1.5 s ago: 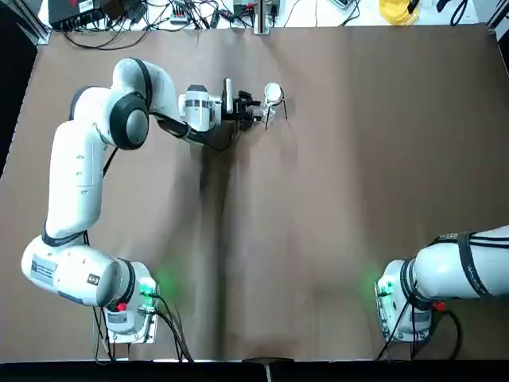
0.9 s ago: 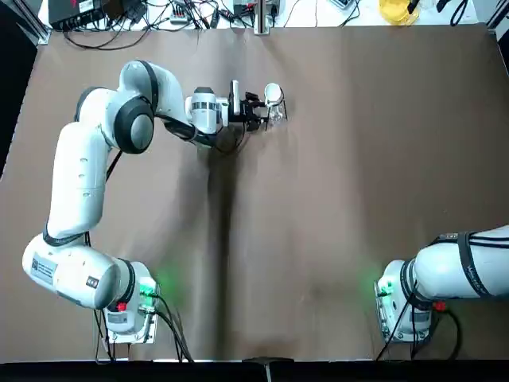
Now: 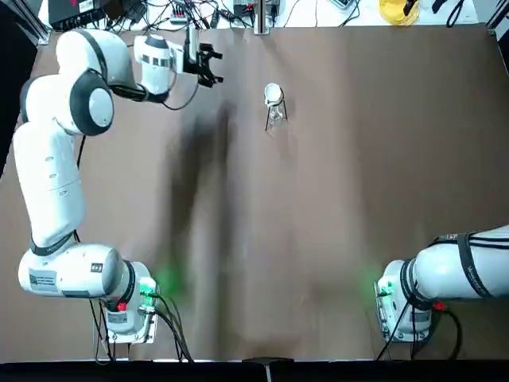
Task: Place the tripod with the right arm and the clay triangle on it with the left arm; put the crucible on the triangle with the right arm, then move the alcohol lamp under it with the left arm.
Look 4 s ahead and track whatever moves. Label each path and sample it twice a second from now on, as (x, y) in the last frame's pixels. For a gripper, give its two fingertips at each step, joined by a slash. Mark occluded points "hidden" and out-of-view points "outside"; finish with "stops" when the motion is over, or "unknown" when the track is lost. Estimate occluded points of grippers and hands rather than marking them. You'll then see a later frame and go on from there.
left gripper: (222, 56)/(223, 80) (200, 36)/(199, 59) (166, 29)/(179, 43) (136, 37)/(156, 42) (106, 32)/(133, 35) (101, 36)/(128, 36) (100, 37)/(128, 37) (97, 38)/(125, 38) (92, 39)/(120, 38)
right gripper: (406, 15)/(434, 13) (388, 29)/(416, 24) (371, 45)/(396, 39) (358, 55)/(381, 49) (340, 63)/(362, 58) (313, 74)/(332, 72) (295, 80)/(311, 80) (323, 62)/(340, 62) (379, 30)/(399, 28)

